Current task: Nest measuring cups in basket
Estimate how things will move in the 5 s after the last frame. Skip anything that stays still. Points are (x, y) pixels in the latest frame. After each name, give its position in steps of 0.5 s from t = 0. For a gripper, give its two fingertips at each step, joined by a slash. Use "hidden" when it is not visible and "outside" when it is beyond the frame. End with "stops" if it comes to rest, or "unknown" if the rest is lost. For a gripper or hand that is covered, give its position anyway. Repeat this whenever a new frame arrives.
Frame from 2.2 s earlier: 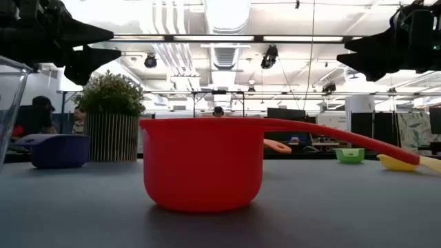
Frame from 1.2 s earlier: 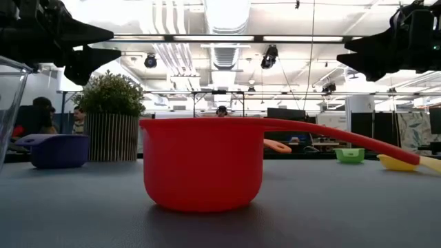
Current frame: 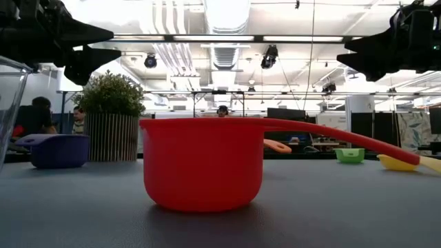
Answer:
orange measuring cup: (234, 152) (234, 152) (234, 152) (234, 152) (234, 152) (234, 152) (234, 152) (234, 150) (234, 147) (229, 135) (224, 134)
robot's right gripper: (342, 63)/(334, 72) (342, 63)/(334, 72) (342, 62)/(334, 72) (340, 37)/(334, 60) (337, 38)/(340, 56) (316, 45)/(313, 62) (293, 105)/(292, 121) (281, 125)/(278, 142) (271, 150)/(269, 165) (256, 159)/(255, 162) (245, 119)/(245, 120)

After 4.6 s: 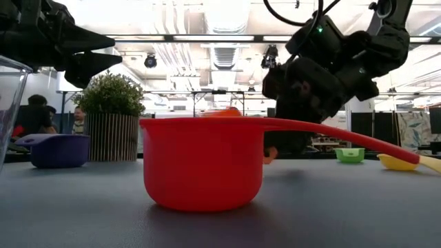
orange measuring cup: (227, 132) (224, 135) (220, 136) (224, 133) (223, 86) (225, 45) (220, 63) (199, 80) (184, 75) (188, 90) (192, 97)
robot's right gripper: (252, 151)/(252, 152) (245, 113)/(245, 113) (246, 113)/(246, 113) (247, 101)/(247, 101) (248, 75)/(248, 75) (270, 0)/(270, 0) (264, 30)/(264, 30) (237, 48)/(237, 48) (206, 25)/(206, 25) (209, 73)/(209, 73) (205, 63)/(205, 63)

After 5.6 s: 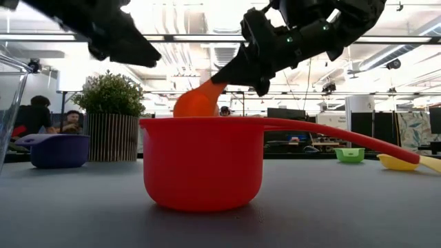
orange measuring cup: (197, 105) (195, 93) (193, 87) (192, 87) (191, 88) (167, 99) (100, 88) (60, 104) (49, 124) (51, 130) (55, 137)
purple measuring cup: (58, 150) (58, 150) (58, 150) (58, 150) (58, 150) (58, 150) (58, 150) (57, 150) (50, 149) stops
robot's left gripper: (155, 64)/(161, 58) (169, 79)/(177, 87) (168, 80)/(178, 88) (172, 87)/(174, 88) (173, 86)/(173, 86) (154, 95)/(154, 95) (81, 75)/(81, 75) (45, 102)/(45, 102) (45, 118)/(45, 118) (48, 123)/(48, 123) (47, 126)/(48, 126)
robot's right gripper: (212, 81)/(212, 81) (212, 65)/(212, 65) (211, 58)/(211, 58) (211, 56)/(211, 56) (215, 62)/(215, 62) (234, 34)/(233, 46) (241, 26)/(239, 40) (238, 26)/(236, 39) (233, 29)/(232, 42) (229, 30)/(228, 43) (229, 30)/(228, 44)

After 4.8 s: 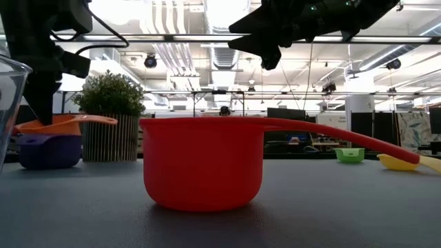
orange measuring cup: (55, 131) (56, 144) (56, 145) (57, 145) (82, 128) (105, 112) hidden hidden hidden hidden hidden
purple measuring cup: (49, 151) (48, 151) (48, 151) (49, 151) (76, 134) (101, 119) hidden hidden hidden hidden hidden
robot's left gripper: (47, 126)/(47, 126) (54, 121)/(55, 120) (61, 97)/(52, 93) (39, 129)/(16, 133) (43, 147)/(34, 149) (127, 97)/(126, 97) (192, 120)/(191, 120) (209, 148)/(209, 148) (207, 134)/(205, 138) (203, 84)/(207, 81) (194, 82)/(197, 74)
robot's right gripper: (229, 30)/(228, 43) (229, 31)/(228, 44) (231, 37)/(230, 49) (232, 39)/(230, 51) (231, 39)/(230, 51) (254, 13)/(251, 26) (276, 24)/(274, 34) (278, 35)/(277, 43) (287, 35)/(286, 44) (300, 54)/(301, 61) (276, 64)/(276, 69)

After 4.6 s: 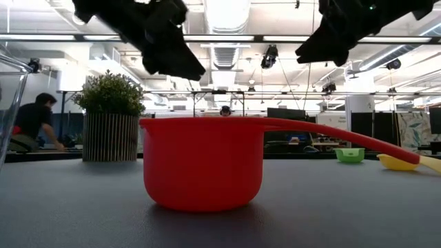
red measuring cup: (220, 159) (220, 159) (220, 159) (220, 159) (225, 158) (250, 150) (254, 135) (243, 115) (232, 95) (224, 99) (217, 120)
robot's left gripper: (200, 79)/(204, 72) (195, 81)/(198, 74) (188, 92)/(190, 86) (172, 92)/(174, 86) (165, 94)/(166, 88) (164, 96)/(166, 91) (161, 100)/(162, 96) (147, 84)/(147, 79) (136, 68)/(136, 63) (124, 82)/(124, 77) (123, 82)/(124, 78)
robot's right gripper: (295, 54)/(296, 61) (270, 67)/(270, 72) (252, 36)/(245, 48) (241, 28)/(229, 50) (221, 135)/(213, 148) (220, 143)/(217, 147) (224, 135)/(224, 135) (233, 67)/(233, 67) (231, 74)/(231, 74) (216, 112)/(216, 112) (212, 122)/(212, 122)

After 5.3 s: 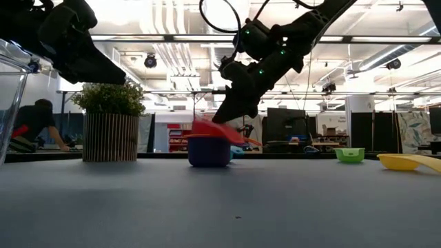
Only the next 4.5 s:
robot's left gripper: (125, 81)/(125, 75) (126, 79)/(127, 73) (142, 82)/(143, 78) (181, 93)/(184, 95) (213, 125)/(214, 127) (216, 143)/(216, 143) (224, 148)/(224, 148) (227, 150)/(227, 150) (235, 142)/(235, 142) (211, 153)/(211, 153)
robot's right gripper: (213, 122)/(213, 123) (221, 118)/(223, 121) (239, 127)/(243, 129) (243, 131)/(247, 131) (252, 145)/(254, 144) (245, 141)/(247, 141) (245, 141)/(246, 141) (244, 140)/(245, 141) (237, 131)/(238, 133) (237, 116)/(238, 117)

